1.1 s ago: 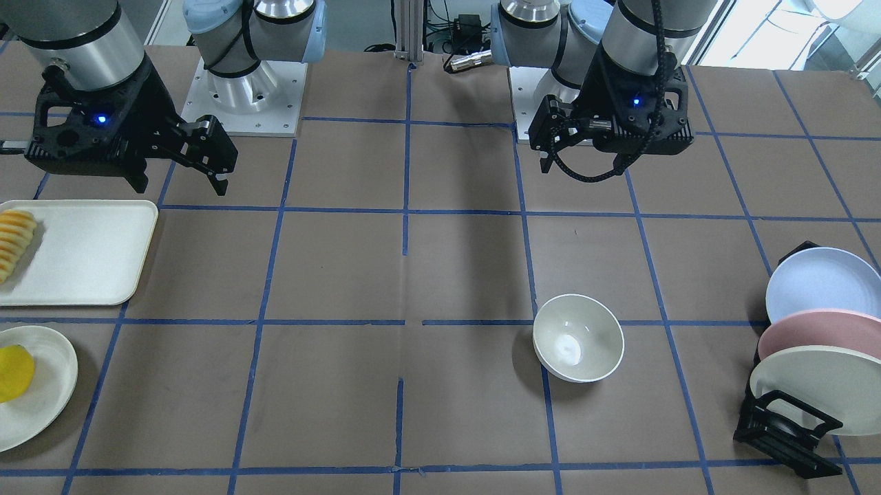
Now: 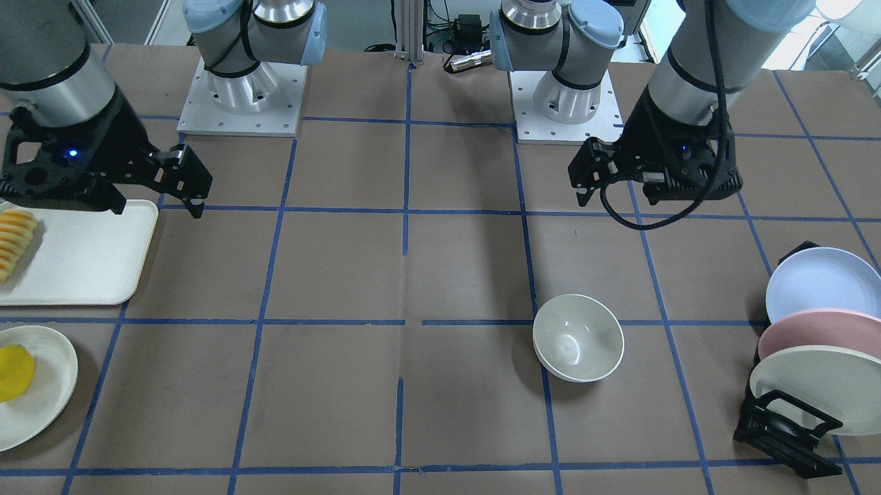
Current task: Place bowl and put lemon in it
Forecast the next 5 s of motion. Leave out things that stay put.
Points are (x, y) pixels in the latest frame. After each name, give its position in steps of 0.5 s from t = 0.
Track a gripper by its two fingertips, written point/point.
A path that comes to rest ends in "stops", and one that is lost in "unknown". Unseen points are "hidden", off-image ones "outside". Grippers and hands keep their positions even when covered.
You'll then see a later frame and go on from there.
white bowl: (578, 338) (578, 338) (578, 338) (579, 338) (583, 335) (574, 332) (535, 329) (495, 325) (451, 318) (407, 312) (401, 311)
yellow lemon: (11, 373) (11, 373) (11, 373) (11, 372) (8, 371) (8, 361) (13, 330) (43, 313) (119, 317) (195, 322) (270, 322)
robot's left gripper: (647, 203)/(583, 204) (660, 296)/(605, 297) (647, 324)/(599, 327) (644, 331)/(597, 334) (622, 338)/(615, 338) (616, 338)/(616, 338) (600, 337)/(600, 337) (512, 324)/(512, 324) (448, 310)/(448, 310) (442, 312)/(442, 312) (459, 309)/(433, 310)
robot's right gripper: (196, 213)/(124, 209) (79, 287)/(15, 274) (8, 344)/outside (11, 372)/outside (25, 373)/outside (16, 367)/outside (6, 326)/outside (58, 303)/(11, 298) (123, 305)/(76, 299) (218, 313)/(173, 307) (316, 312)/(273, 306)

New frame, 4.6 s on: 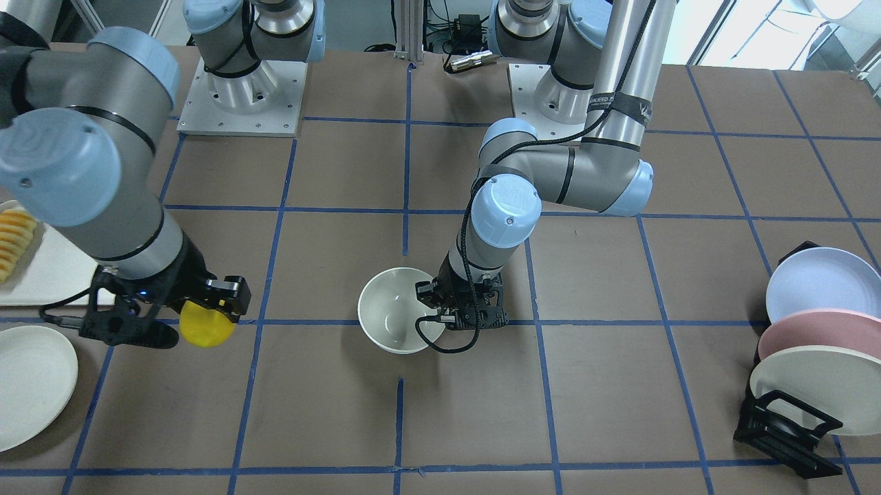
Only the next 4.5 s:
yellow lemon: (205, 323) (281, 321) (356, 320) (395, 320) stops
robot's left gripper: (442, 312)/(442, 312) (463, 306)/(433, 307) (524, 236)/(465, 230) (557, 172)/(494, 165) (606, 168)/(541, 160) (632, 168)/(567, 165) stops
robot's right gripper: (232, 314)/(187, 308) (328, 311)/(286, 305) (386, 311)/(346, 304) (420, 314)/(383, 308) (419, 311)/(383, 305) (423, 311)/(373, 303) (398, 309)/(343, 299) (308, 270)/(246, 257) (241, 206)/(178, 188) (240, 186)/(173, 174)

